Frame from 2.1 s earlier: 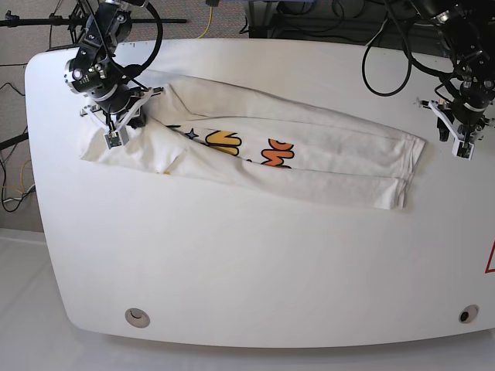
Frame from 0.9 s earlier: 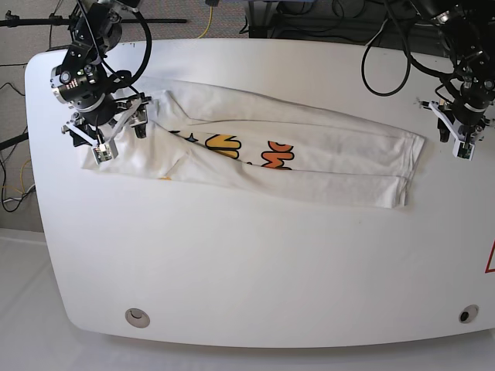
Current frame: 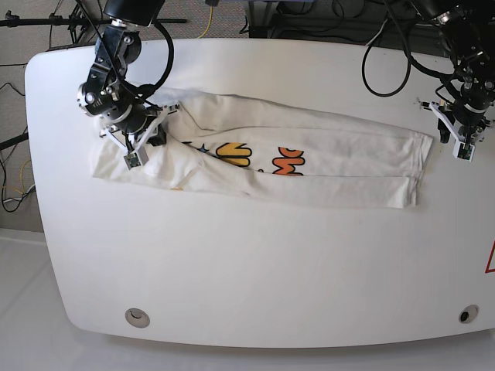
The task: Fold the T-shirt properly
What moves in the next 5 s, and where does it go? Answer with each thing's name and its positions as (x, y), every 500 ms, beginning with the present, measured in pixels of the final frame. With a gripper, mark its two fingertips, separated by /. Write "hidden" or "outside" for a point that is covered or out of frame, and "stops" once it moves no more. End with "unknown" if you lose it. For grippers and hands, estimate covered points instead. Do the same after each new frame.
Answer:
white printed T-shirt: (257, 152) (267, 158) (265, 158) stops
robot's left gripper: (456, 146)/(445, 143) (456, 147)/(446, 144) (489, 172)/(458, 167) (476, 163)/(447, 163) (467, 159)/(440, 161) (472, 174)/(442, 173) (458, 181)/(428, 179) (446, 174)/(417, 173) (440, 177)/(411, 176) (431, 177)/(408, 176) (412, 180)/(407, 179)
robot's right gripper: (165, 143)/(164, 143) (175, 156)/(175, 156) (171, 155)/(171, 155) stops

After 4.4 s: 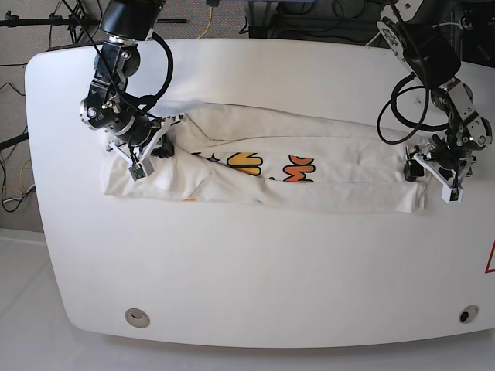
white printed T-shirt: (261, 158) (262, 156) (263, 154) (258, 153) (244, 154) (230, 155) (224, 155) stops
robot's left gripper: (434, 177)/(407, 176) (414, 180)/(407, 179) (404, 179)/(400, 178) (409, 181)/(405, 180) (377, 200)/(372, 198) (302, 194)/(298, 191) (231, 166)/(228, 162) (224, 158)/(221, 154) (274, 184)/(270, 181) (324, 183)/(321, 179) (318, 152)/(314, 149)
robot's right gripper: (168, 153)/(168, 154) (168, 154)/(168, 154) (168, 153)/(168, 153) (168, 153)/(168, 154) (168, 154)/(168, 154) (168, 154)/(168, 154) (168, 153)/(168, 154) (168, 154)/(168, 154) (168, 154)/(168, 154) (166, 157)/(165, 157) (135, 167)/(135, 167)

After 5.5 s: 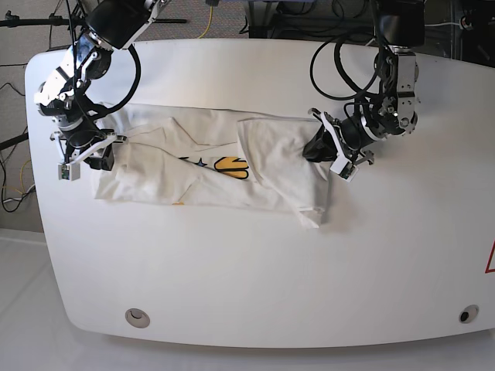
white printed T-shirt: (213, 160) (213, 160) (213, 160) (214, 161) (221, 162) (212, 164) (217, 171) (241, 178) (263, 182) (269, 174) (276, 172)
robot's left gripper: (314, 155)/(310, 153) (313, 155)/(310, 153) (313, 155)/(310, 153) (313, 157)/(310, 154) (313, 157)/(310, 154) (313, 159)/(310, 156) (300, 162)/(296, 159) (293, 163)/(290, 160) (293, 163)/(290, 160) (294, 163)/(290, 160) (314, 167)/(310, 164)
robot's right gripper: (111, 169)/(104, 168) (113, 168)/(84, 162) (124, 163)/(99, 155) (137, 164)/(121, 161) (145, 165)/(142, 164) (128, 175)/(125, 175) (153, 187)/(149, 188) (207, 192)/(204, 193) (261, 192)/(258, 194) (304, 181)/(301, 184) (302, 175)/(299, 178)

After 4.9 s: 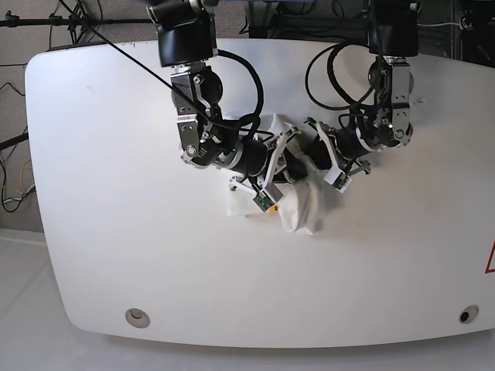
white printed T-shirt: (275, 172) (278, 172) (291, 175) (294, 176) (294, 176) (295, 176) (304, 171) (306, 169) (309, 167) stops
robot's left gripper: (309, 166)/(306, 164) (315, 168)/(311, 166) (334, 178)/(330, 176) (333, 192)/(329, 189) (354, 194)/(350, 192) (423, 207)/(419, 207) (430, 200)/(425, 200) (429, 197)/(425, 197) (429, 197)/(424, 196) (407, 221)/(402, 220) (388, 191)/(388, 191)
robot's right gripper: (303, 176)/(300, 178) (306, 170)/(282, 185) (299, 171)/(276, 186) (299, 171)/(275, 186) (300, 171)/(276, 186) (315, 170)/(292, 187) (355, 143)/(337, 169) (365, 149)/(347, 176) (335, 198)/(312, 222) (317, 197)/(296, 218) (302, 226)/(301, 227)

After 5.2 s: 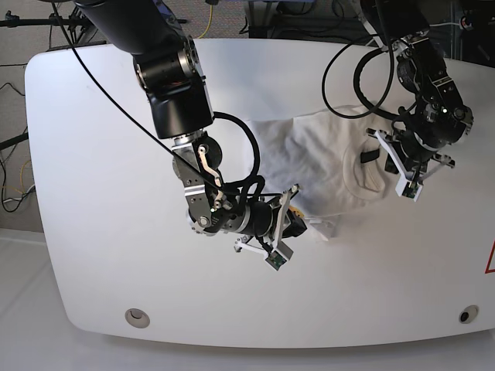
white printed T-shirt: (311, 166) (311, 166) (310, 167) (305, 173) (292, 178) (280, 171) (277, 166) (278, 166) (279, 173) (280, 185) (279, 211)
robot's left gripper: (388, 169)/(388, 169) (373, 132)/(372, 131) (366, 141)/(366, 141) (356, 158)/(355, 158) (350, 189)/(350, 189) (331, 205)/(330, 205) (326, 209)/(326, 209) (390, 218)/(389, 218) (417, 186)/(417, 186) (433, 156)/(433, 156) (446, 143)/(446, 143)
robot's right gripper: (302, 230)/(301, 230) (301, 232)/(301, 232) (279, 209)/(278, 210) (261, 195)/(260, 195) (244, 177)/(244, 177) (247, 139)/(247, 139) (239, 128)/(238, 128) (249, 121)/(249, 122) (280, 103)/(280, 103) (287, 126)/(287, 127) (288, 156)/(288, 157)

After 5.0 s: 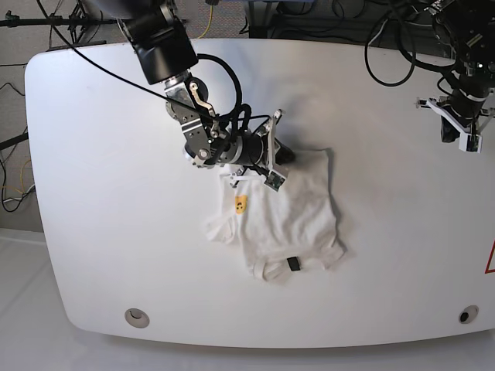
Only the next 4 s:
robot's left gripper: (446, 143)/(446, 143) (456, 142)/(456, 141) outside outside (490, 12)/(490, 12) outside outside (356, 7)/(356, 6) (347, 18)/(343, 17)
robot's right gripper: (288, 156)/(288, 157) (285, 177)/(284, 177) (161, 165)/(161, 166) (61, 70)/(61, 70) (75, 1)/(75, 1) outside outside outside outside

